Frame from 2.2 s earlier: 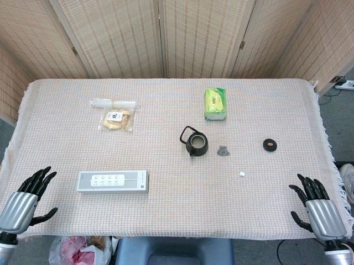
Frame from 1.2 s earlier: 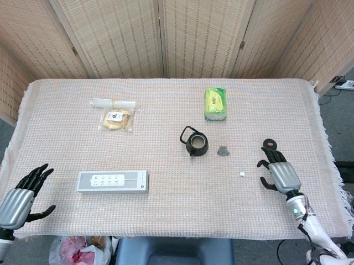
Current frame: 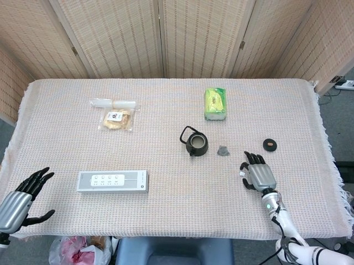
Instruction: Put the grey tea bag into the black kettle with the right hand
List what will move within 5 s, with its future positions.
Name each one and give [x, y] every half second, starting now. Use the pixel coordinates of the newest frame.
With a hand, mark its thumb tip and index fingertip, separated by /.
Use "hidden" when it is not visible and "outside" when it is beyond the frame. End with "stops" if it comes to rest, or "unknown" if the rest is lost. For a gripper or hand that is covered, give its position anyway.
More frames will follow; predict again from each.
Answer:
grey tea bag: [223, 151] [223, 151] [223, 151] [223, 151] [223, 151] [223, 151] [225, 159] [221, 152] [221, 150] [216, 147] [207, 144]
left robot hand: [54, 211]/[54, 173] [54, 211]/[53, 173] [53, 210]/[51, 173] [52, 209]/[51, 172] [51, 208]/[50, 171] [51, 208]/[49, 171] [51, 208]/[49, 171] [50, 208]/[47, 170] [49, 207]/[46, 169] stops
right robot hand: [243, 179]/[241, 169] [243, 177]/[241, 171] [241, 176]/[241, 172] [241, 175]/[240, 172] [241, 173]/[240, 171] [241, 169]/[240, 167] [241, 156]/[241, 154] [235, 145]/[235, 141] [226, 135]/[225, 132] [217, 128]/[217, 126] [211, 127]/[211, 124]

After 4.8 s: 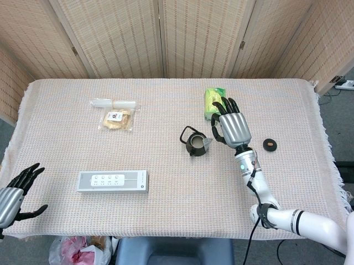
grey tea bag: [207, 143] [208, 145] [206, 145] [197, 141] stops
right robot hand: [213, 127]/[213, 124] [209, 128]/[209, 125] [202, 125]/[202, 122] [201, 126]/[201, 124] [211, 139]/[210, 136] [226, 156]/[221, 143] [237, 163]/[226, 139] [240, 155]/[228, 135] [227, 152]/[215, 137] [217, 152]/[205, 138] [211, 152]/[199, 139]

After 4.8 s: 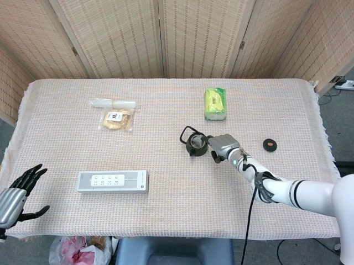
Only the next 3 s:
right robot hand: [213, 151]/[201, 139] [207, 153]/[195, 139] [204, 155]/[195, 141] [202, 156]/[194, 142] [204, 155]/[194, 141] [223, 152]/[211, 131] [274, 188]/[270, 158]

